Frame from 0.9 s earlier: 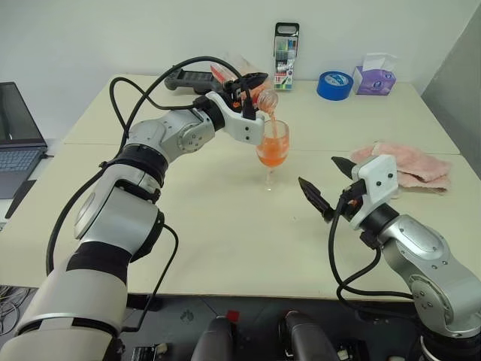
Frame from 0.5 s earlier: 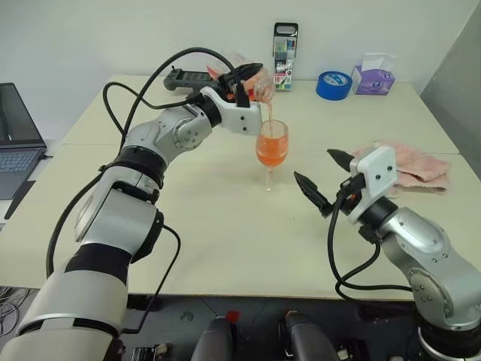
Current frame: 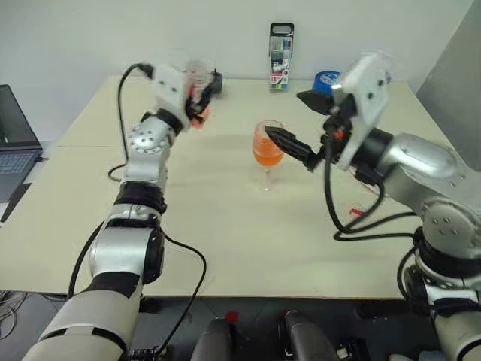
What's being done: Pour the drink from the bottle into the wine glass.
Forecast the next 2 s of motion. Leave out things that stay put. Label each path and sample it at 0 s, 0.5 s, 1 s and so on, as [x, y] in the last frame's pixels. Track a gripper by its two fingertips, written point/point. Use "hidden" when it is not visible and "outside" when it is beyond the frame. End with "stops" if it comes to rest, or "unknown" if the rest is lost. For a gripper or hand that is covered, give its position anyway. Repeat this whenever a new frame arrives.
clear plastic bottle of orange drink: [198, 95] [161, 146] stops
left gripper: [186, 83]/[213, 84] [140, 127]/[167, 126] [134, 124]/[164, 128] [125, 117]/[157, 127] [119, 114]/[153, 127]
right gripper: [265, 126]/[296, 94] [208, 138]/[234, 111] [218, 133]/[244, 103] [229, 126]/[254, 93] [236, 122]/[261, 87]

